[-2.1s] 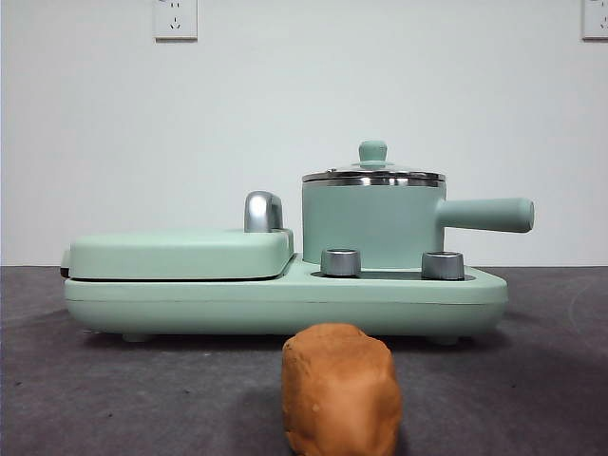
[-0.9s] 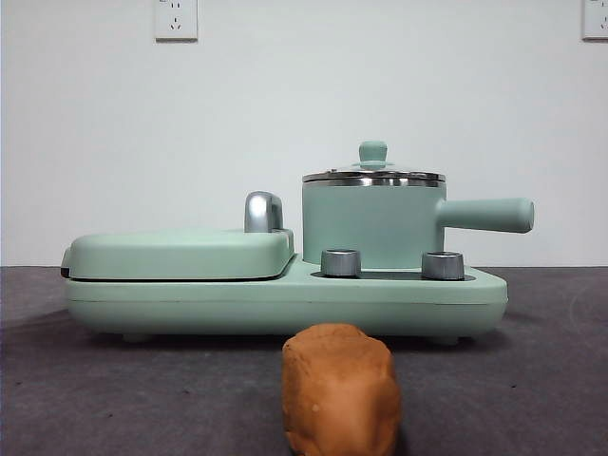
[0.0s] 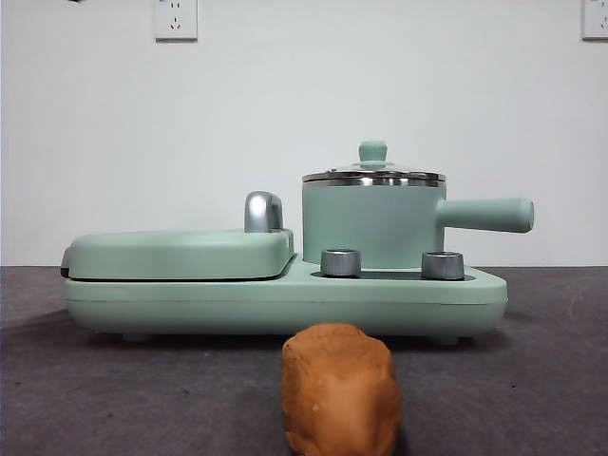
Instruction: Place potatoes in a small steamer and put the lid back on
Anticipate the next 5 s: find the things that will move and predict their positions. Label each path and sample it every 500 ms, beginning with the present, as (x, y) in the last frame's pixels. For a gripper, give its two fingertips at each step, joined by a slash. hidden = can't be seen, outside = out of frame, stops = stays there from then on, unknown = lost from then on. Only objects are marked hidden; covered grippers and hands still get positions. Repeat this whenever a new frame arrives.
glass lid with green knob: (373, 168) (373, 168) (373, 168) (373, 168) (373, 168) (373, 168) (373, 168) (373, 168) (375, 161) (352, 119) (302, 51)
left gripper: outside (187, 20)/(232, 0) (273, 63)/(320, 29) (329, 114)/(377, 90) (353, 130)/(400, 116) (359, 150)/(406, 142) (359, 161)/(407, 160) (364, 161)/(399, 158) (369, 153)/(395, 148) (344, 101)/(370, 95) (294, 19)/(320, 10)

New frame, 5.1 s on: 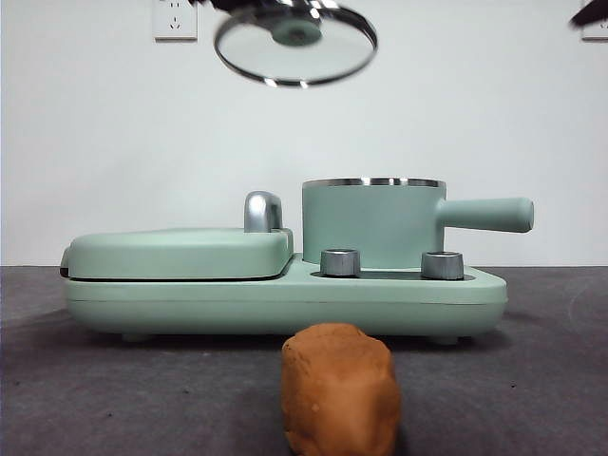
glass lid with green knob: (295, 43) (238, 15) (221, 10) (211, 12) (206, 14) (195, 17) (187, 21) (185, 23) (185, 23) (207, 32) (262, 57)
orange-brown potato: (341, 394) (341, 394) (341, 394) (342, 394) (347, 336) (357, 187) (377, 142) (377, 195) hidden hidden hidden
left gripper: (288, 9)/(313, 0) outside outside outside outside outside (193, 0)/(217, 0) (191, 0)/(216, 0) (191, 0)/(216, 0) (210, 8)/(235, 6) (260, 32)/(286, 25)
right gripper: (499, 0)/(570, 24) (360, 111)/(470, 182) (295, 300)/(430, 335) (241, 375)/(395, 394) (290, 344)/(394, 332) (320, 191)/(390, 182) (352, 143)/(397, 141) (349, 177)/(395, 182) (355, 91)/(417, 113) (377, 8)/(443, 38) outside

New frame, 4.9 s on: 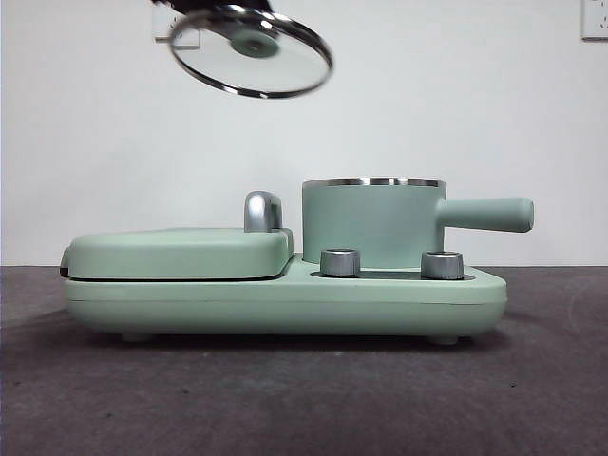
glass lid with green knob: (252, 51) (335, 93) (360, 127) (367, 144) (373, 144) (376, 158) (376, 160) (374, 163) (374, 167) stops
left gripper: (250, 26)/(275, 18) (330, 78)/(358, 72) (354, 115)/(382, 108) (361, 133)/(388, 127) (367, 134)/(393, 127) (369, 148)/(397, 141) (370, 151)/(397, 144) (368, 155)/(395, 150) (368, 160)/(394, 155) stops

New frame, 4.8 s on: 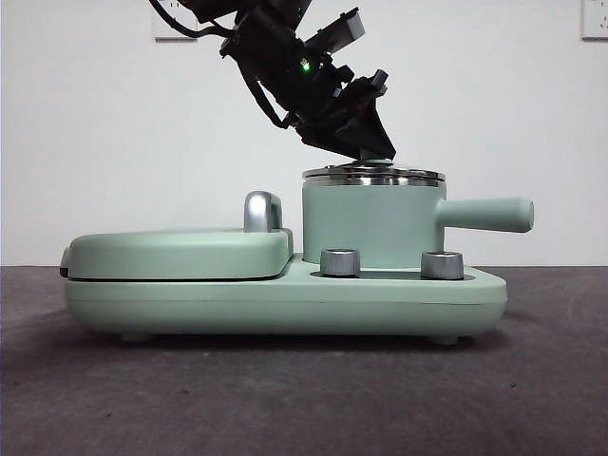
left gripper: (368, 161)/(394, 156) (368, 162)/(395, 158) (361, 163)/(402, 151) (306, 73)/(353, 48) outside outside outside outside outside outside outside

